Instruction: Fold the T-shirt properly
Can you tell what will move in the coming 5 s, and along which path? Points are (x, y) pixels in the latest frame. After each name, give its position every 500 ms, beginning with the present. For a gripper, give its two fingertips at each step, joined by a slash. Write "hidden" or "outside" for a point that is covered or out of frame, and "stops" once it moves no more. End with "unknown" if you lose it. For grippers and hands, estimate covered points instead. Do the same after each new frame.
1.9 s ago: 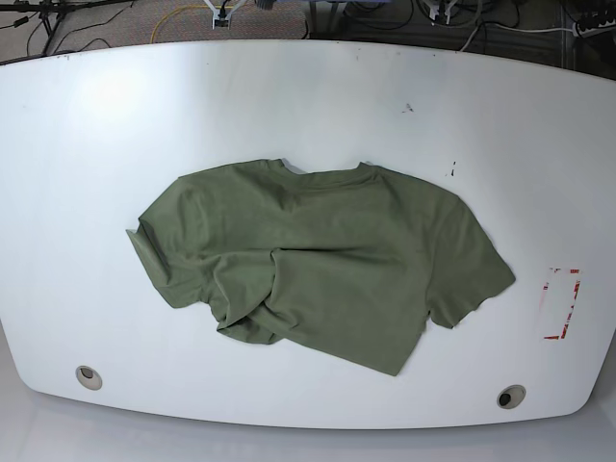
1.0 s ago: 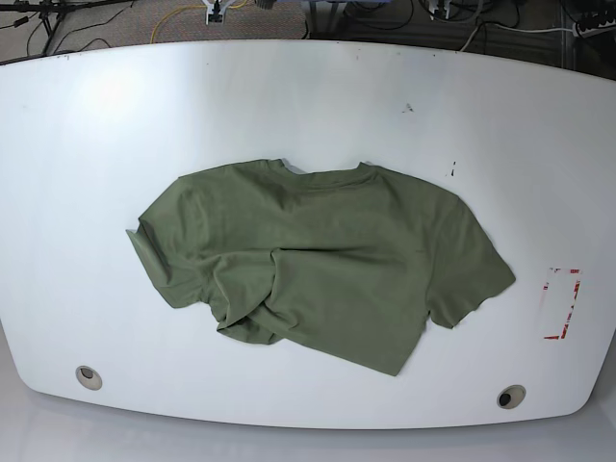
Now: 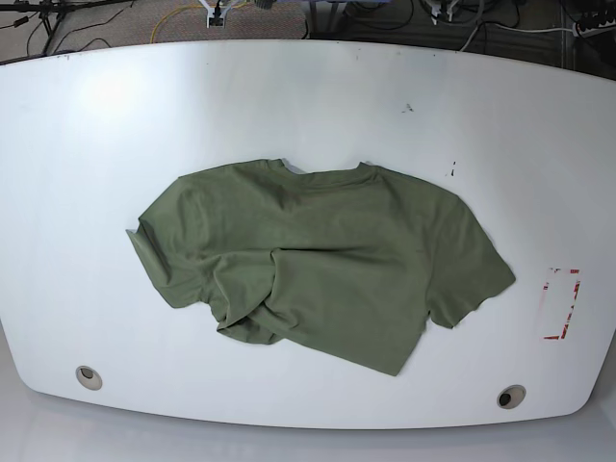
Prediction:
robot's left gripper: outside outside outside outside outside outside outside outside outside (452, 6)/(433, 2) (462, 36)/(443, 32)
robot's right gripper: outside outside outside outside outside outside outside outside outside outside (183, 19)/(172, 19)

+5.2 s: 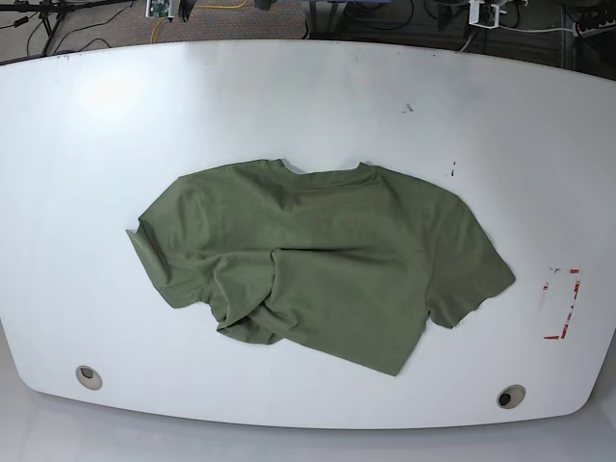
robot's left gripper: (471, 44)/(452, 40) (484, 87)/(462, 83) (484, 106)/(462, 103) (487, 142)/(466, 140) (500, 171)/(479, 170) (510, 190)/(488, 190) (524, 197)/(501, 197) (527, 197)/(500, 197) (514, 197)/(483, 196) (522, 197)/(489, 197) (524, 198)/(491, 197)
robot's right gripper: (182, 22)/(171, 21) (178, 35)/(167, 34) (180, 68)/(170, 67) (181, 108)/(170, 107) (189, 135)/(178, 134) (197, 163)/(187, 162) (201, 173)/(189, 171) (206, 191)/(187, 188) (209, 168)/(198, 166) (238, 148)/(222, 144) (276, 170)/(249, 169)

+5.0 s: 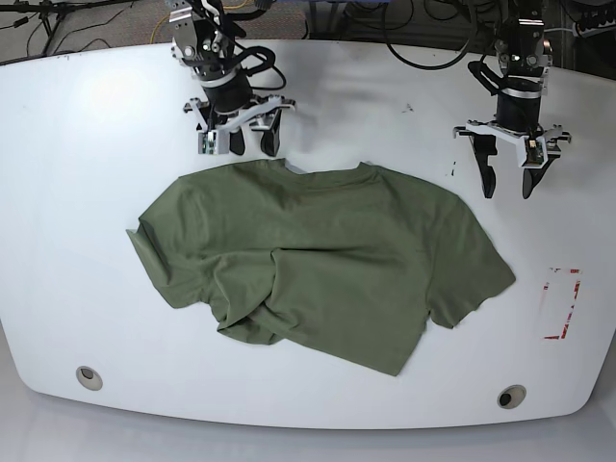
olive green T-shirt: (322, 255) (322, 255) (322, 256) (322, 256) (319, 256) (314, 257) (313, 257) (305, 254) (288, 249) (284, 244) (281, 239)
robot's left gripper: (524, 198)/(491, 197) (522, 198)/(489, 197) (522, 196)/(489, 195) (521, 194)/(489, 193) (521, 192)/(488, 191) (521, 193)/(489, 192) (522, 194)/(489, 193) (510, 194)/(477, 193) (510, 194)/(477, 192) (513, 198)/(480, 197) (508, 211)/(475, 210)
robot's right gripper: (276, 164)/(249, 162) (302, 218)/(276, 220) (299, 197)/(273, 198) (290, 212)/(266, 212) (270, 215)/(246, 214) (273, 216)/(253, 216) (266, 216)/(264, 216) (242, 232)/(240, 232) (213, 229)/(211, 229) (221, 206)/(218, 206) (210, 186)/(208, 186)

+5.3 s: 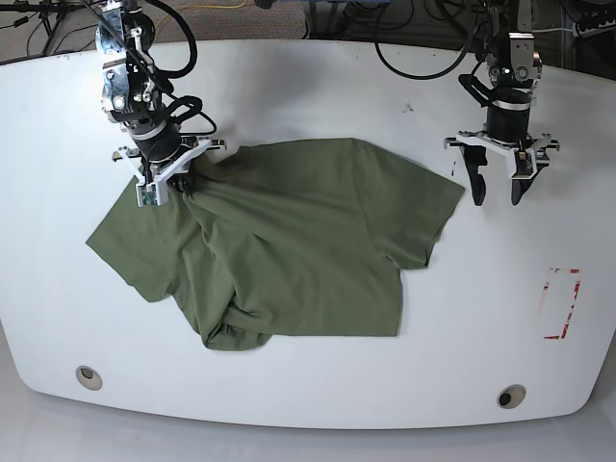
robot's left gripper: (511, 205)/(480, 205) (506, 209)/(474, 209) (501, 213)/(445, 206) (495, 230)/(437, 223) (476, 227)/(437, 224) (477, 235)/(453, 234) (451, 217)/(416, 212) (468, 210)/(433, 208) (469, 207)/(435, 206) (457, 200)/(424, 199) (444, 193)/(433, 193)
robot's right gripper: (191, 190)/(188, 190) (202, 190)/(200, 190) (203, 200)/(201, 200) (199, 198)/(169, 198) (189, 197)/(150, 196) (190, 196)/(146, 194) (178, 196)/(126, 190) (184, 195)/(132, 190) (187, 207)/(135, 202) (186, 200)/(133, 196) (162, 203)/(111, 196)

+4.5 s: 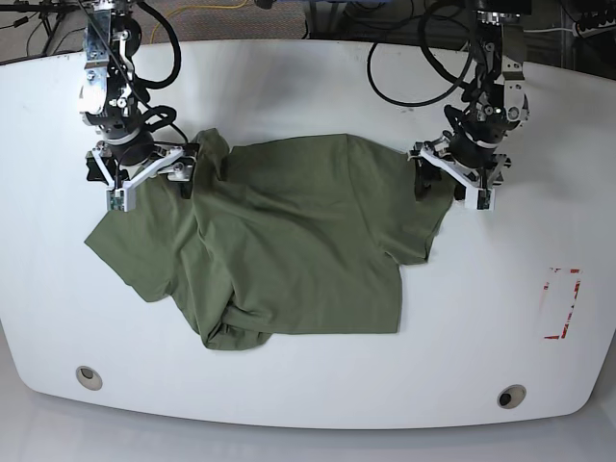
robot's left gripper: (457, 200)/(424, 199) (444, 193)/(433, 193) (442, 197)/(431, 196) (449, 202)/(443, 201) (448, 194)/(443, 194) (452, 183)/(446, 183) (458, 182)/(453, 181) (451, 187)/(446, 187) (458, 205)/(451, 205) (460, 204)/(454, 204) (457, 210)/(451, 210)
robot's right gripper: (186, 200)/(133, 196) (162, 203)/(111, 196) (185, 198)/(132, 193) (192, 218)/(139, 213) (173, 236)/(126, 225) (157, 234)/(112, 220) (142, 249)/(97, 236) (149, 230)/(105, 224) (147, 229)/(104, 222) (136, 226)/(122, 224) (132, 225)/(127, 225)

